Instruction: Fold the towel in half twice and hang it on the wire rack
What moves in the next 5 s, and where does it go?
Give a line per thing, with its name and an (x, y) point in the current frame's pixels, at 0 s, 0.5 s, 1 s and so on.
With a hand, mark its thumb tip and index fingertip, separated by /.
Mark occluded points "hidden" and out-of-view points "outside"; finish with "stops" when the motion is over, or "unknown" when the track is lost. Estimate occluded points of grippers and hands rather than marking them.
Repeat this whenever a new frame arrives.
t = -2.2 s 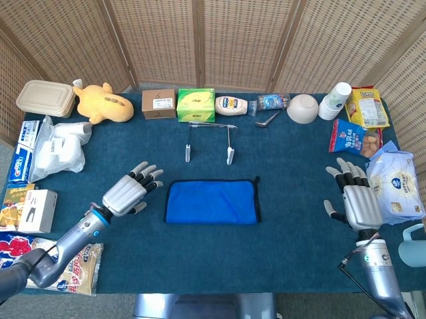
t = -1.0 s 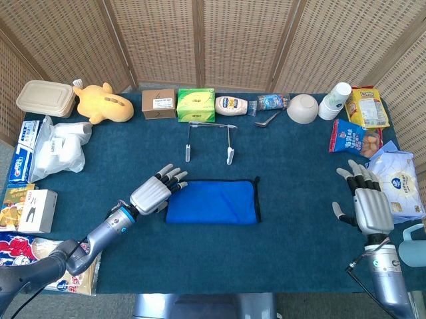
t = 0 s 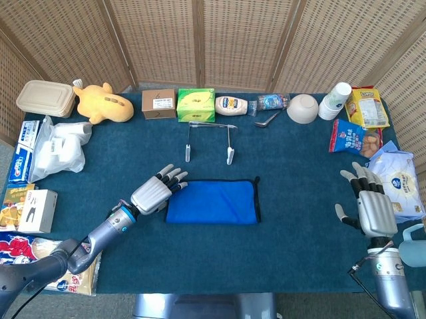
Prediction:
blue towel with black trim: (212, 201) (213, 201) (214, 201) (216, 201) (216, 201) (216, 201) (216, 201) (216, 201) (204, 190) (186, 172) (191, 151)
left robot hand: (167, 203)/(187, 184) (171, 204)/(192, 183) (175, 203)/(196, 182) (181, 203)/(198, 186) (182, 203)/(193, 192) (182, 202)/(189, 196) (184, 199)/(190, 195) (182, 195)/(188, 191) (177, 179)/(184, 172) (171, 154)/(177, 146) (178, 130)/(183, 121)
right robot hand: (337, 205)/(341, 171) (340, 205)/(344, 171) (342, 205)/(346, 171) (344, 205)/(348, 171) (346, 205)/(351, 171) (348, 205)/(354, 171) (351, 205)/(357, 171) (352, 205)/(359, 171) (351, 207)/(359, 174) (349, 212)/(357, 179) (351, 215)/(360, 182)

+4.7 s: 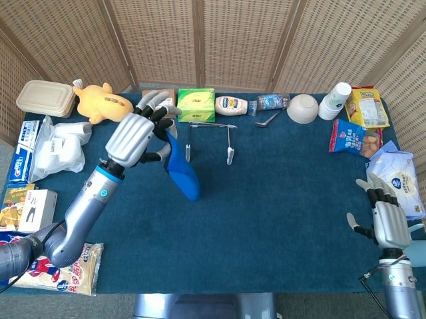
blue towel with black trim: (180, 166) (197, 144) (202, 137) (210, 132) (213, 129) (211, 125) (210, 139) stops
left robot hand: (169, 146)/(175, 138) (182, 122)/(186, 113) (196, 112)/(199, 103) (211, 107)/(214, 99) (214, 103)/(218, 92) (212, 102)/(216, 83) (210, 108)/(211, 63) (201, 133)/(203, 86) (151, 166)/(147, 118) (101, 206)/(91, 158) (62, 239)/(47, 195)
right robot hand: (349, 214)/(357, 181) (353, 216)/(361, 183) (357, 218)/(367, 185) (361, 219)/(372, 186) (364, 220)/(376, 187) (367, 221)/(380, 189) (366, 221)/(379, 188) (362, 217)/(373, 183) (356, 212)/(366, 178) (349, 208)/(357, 173) (345, 207)/(351, 172)

